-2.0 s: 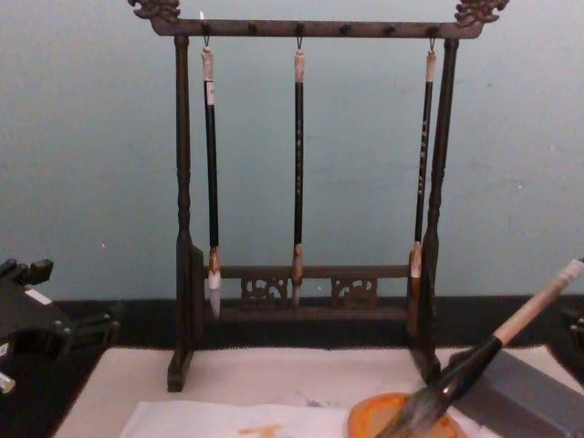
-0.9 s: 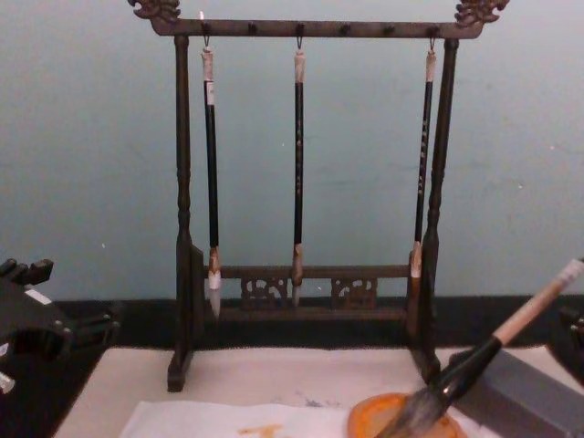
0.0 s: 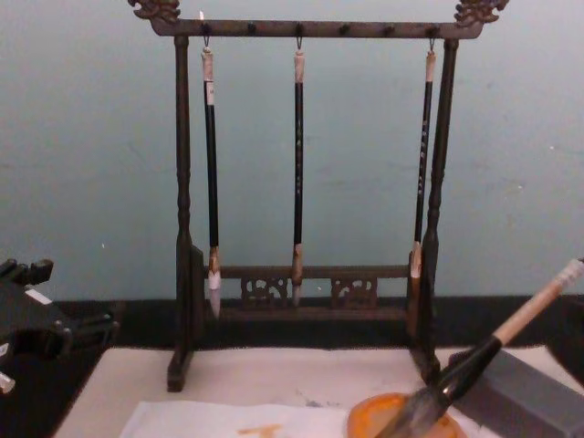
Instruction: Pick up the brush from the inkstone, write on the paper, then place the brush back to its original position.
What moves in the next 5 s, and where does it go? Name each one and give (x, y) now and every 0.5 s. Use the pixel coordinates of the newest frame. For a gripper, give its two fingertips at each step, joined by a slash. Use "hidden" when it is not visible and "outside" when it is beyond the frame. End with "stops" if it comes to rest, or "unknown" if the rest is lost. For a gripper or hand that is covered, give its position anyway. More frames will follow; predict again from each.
large calligraphy brush: (478, 349) (478, 349) (478, 349) (478, 349) (478, 349) (477, 349) (478, 348) (478, 311) (443, 264) (387, 251) (321, 272)
right gripper: outside (567, 261)/(582, 306) (543, 251)/(582, 302) (528, 249)/(581, 301) (532, 257)/(573, 296) (539, 267)/(564, 289) (542, 266)/(562, 284) (539, 219)/(561, 237) (484, 151)/(507, 161) (405, 126)/(429, 131) (321, 150)/(349, 152)

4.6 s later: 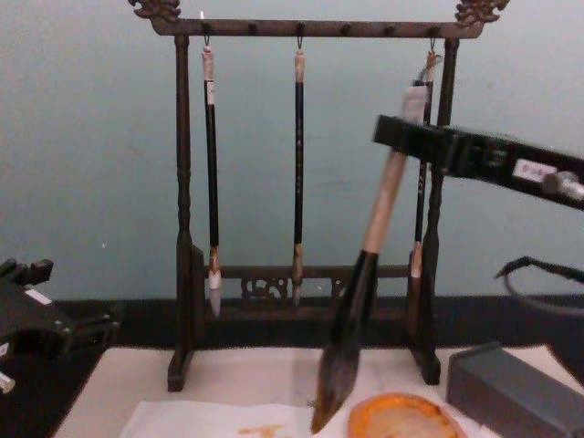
large calligraphy brush: (367, 255) (305, 277) (282, 302) (303, 303) (322, 303) (325, 297) (320, 273) (322, 254) (322, 254) (334, 233) (376, 216)
right gripper: (380, 130)/(404, 134) (300, 158)/(328, 158) (276, 188)/(308, 188) (297, 189)/(330, 189) (316, 190)/(348, 190) (321, 182)/(353, 183) (318, 157)/(350, 159) (322, 134)/(354, 137) (322, 134)/(354, 137) (340, 110)/(371, 115) (368, 74)/(399, 81)

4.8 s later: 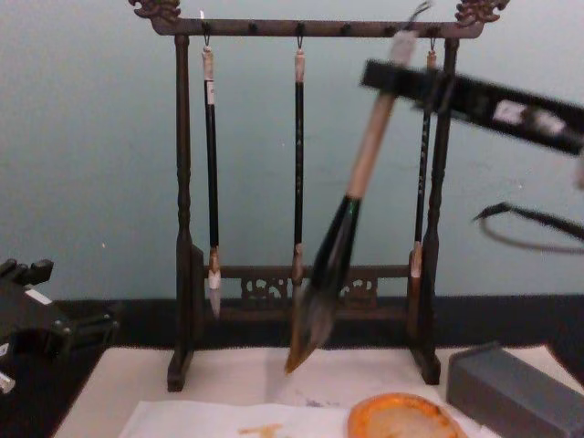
large calligraphy brush: (351, 201) (412, 240) (473, 278) (486, 307) (478, 331) (478, 344) (480, 348) (481, 352) stops
right gripper: (368, 74)/(399, 81) outside outside (556, 235)/(577, 256) (547, 250)/(570, 272) (541, 260)/(568, 286) (541, 260)/(574, 293) (540, 259)/(580, 299) (539, 256)/(582, 300) (538, 251)/(582, 298) (548, 250)/(582, 296)

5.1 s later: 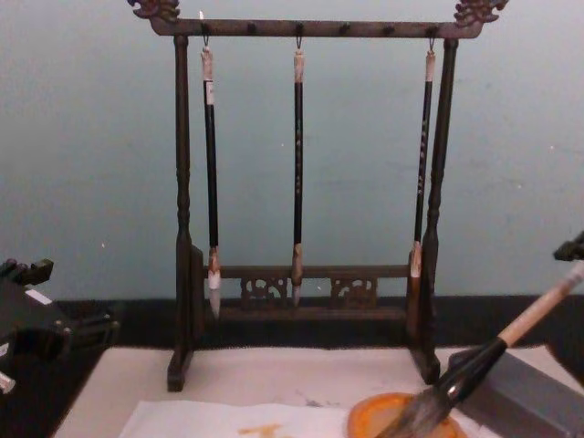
right gripper: (558, 252)/(582, 297) (546, 221)/(582, 243) (537, 220)/(582, 223) (535, 264)/(582, 254) (533, 308)/(582, 284) (532, 325)/(582, 297) stops

